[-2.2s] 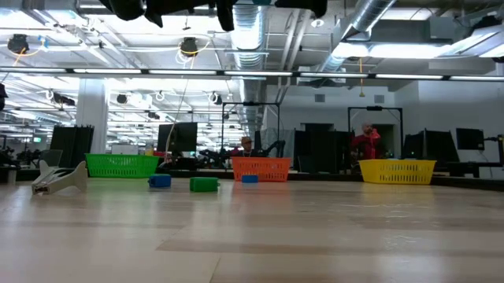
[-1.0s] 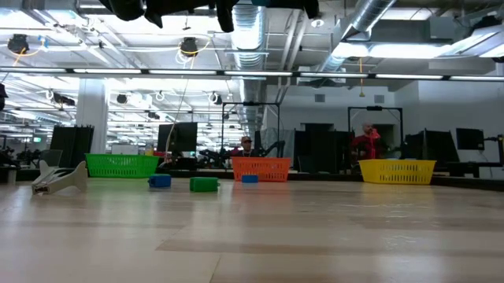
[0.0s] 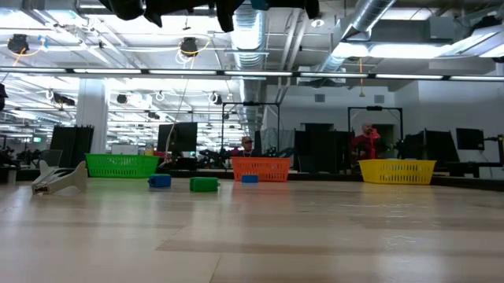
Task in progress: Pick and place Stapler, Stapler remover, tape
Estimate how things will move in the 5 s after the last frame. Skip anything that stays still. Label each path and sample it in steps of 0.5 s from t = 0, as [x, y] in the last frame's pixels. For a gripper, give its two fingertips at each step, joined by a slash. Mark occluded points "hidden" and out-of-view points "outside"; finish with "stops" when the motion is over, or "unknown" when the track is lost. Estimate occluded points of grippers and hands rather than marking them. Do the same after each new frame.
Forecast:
teal tape roll: [260, 2] [272, 8] [305, 39] [347, 76] [373, 94] [381, 120] [387, 151] [388, 167] stops
robot's left gripper: outside outside outside outside outside outside outside outside outside outside [238, 13]/outside
robot's right gripper: [264, 2]/[265, 4] [267, 6]/[267, 8] [307, 40]/[308, 41] [351, 80]/[353, 80] [379, 91]/[380, 91] [385, 118]/[386, 118] [393, 132]/[396, 131] [388, 133]/[395, 130] [368, 107]/[376, 107] [339, 77]/[343, 80] [316, 57]/[319, 61]

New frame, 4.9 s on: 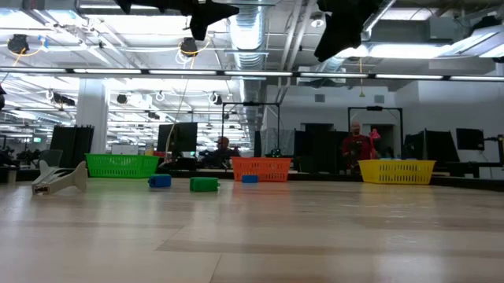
robot's left gripper: [238, 10]/outside [226, 46]/[223, 24] [202, 85]/[193, 76] [180, 123]/[171, 121] [172, 128]/[167, 124] [167, 152]/[156, 150] [164, 170]/[149, 172] [167, 178]/[153, 181] [164, 179]/[156, 180] [164, 175]/[159, 176] [190, 122]/[188, 122]

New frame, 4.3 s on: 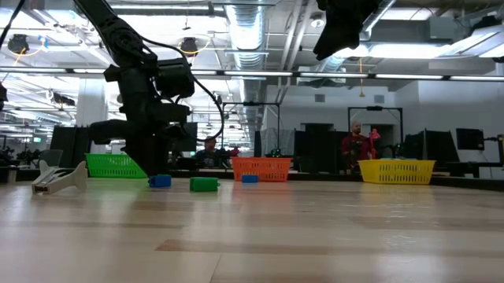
small green stapler: hidden hidden hidden [217, 83] [227, 98] [237, 112] [245, 122] [250, 126] [250, 132] hidden hidden
robot's left gripper: [163, 179]/[157, 180] [178, 145]/[174, 146] [204, 100]/[203, 100] [218, 78]/[219, 76] [231, 60]/[232, 58] [244, 98]/[245, 96] [245, 127]/[247, 126] [253, 131]/[255, 130] [252, 131]/[255, 130] [249, 130]/[256, 128] [248, 98]/[254, 95]

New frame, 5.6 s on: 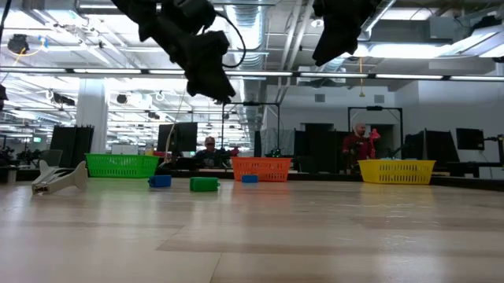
robot's left gripper: [230, 102]/[233, 95] [200, 121]/[211, 111] [165, 147]/[180, 139] [160, 149]/[177, 141] [145, 160]/[163, 155] [158, 148]/[176, 141] [170, 144]/[185, 137] [160, 158]/[177, 155] [158, 164]/[176, 162] [149, 178]/[166, 177] [153, 180]/[171, 179]

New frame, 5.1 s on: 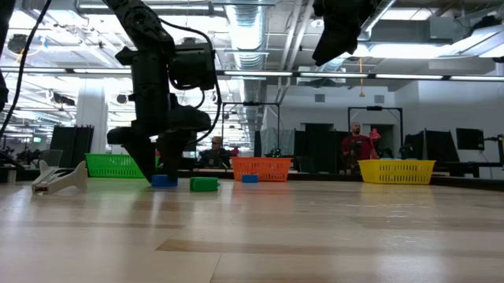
small blue stapler: [165, 181] [163, 181] [162, 179] [170, 162] [192, 123] [215, 96] [229, 82] [246, 109] [244, 129] [244, 135] hidden
robot's left gripper: [153, 182]/[171, 181] [153, 184]/[166, 184] [158, 184]/[167, 183] [170, 164]/[177, 162] [199, 120]/[204, 117] [218, 98]/[222, 94] [231, 80]/[234, 76] [247, 111]/[251, 108] [246, 134]/[250, 132] [245, 135]/[249, 133] [248, 136]/[256, 130]

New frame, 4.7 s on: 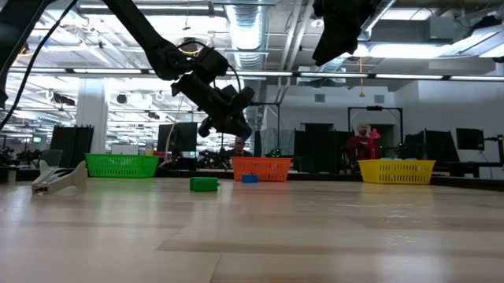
robot's left gripper: [247, 135]/[251, 133] [246, 137]/[257, 128] [244, 96]/[253, 87] [237, 85]/[243, 73] [215, 54]/[212, 34] [155, 46]/[152, 13] [71, 100]/[97, 80] [12, 142]/[39, 136] [14, 170]/[41, 164] [31, 170]/[49, 166] [40, 169]/[48, 167]

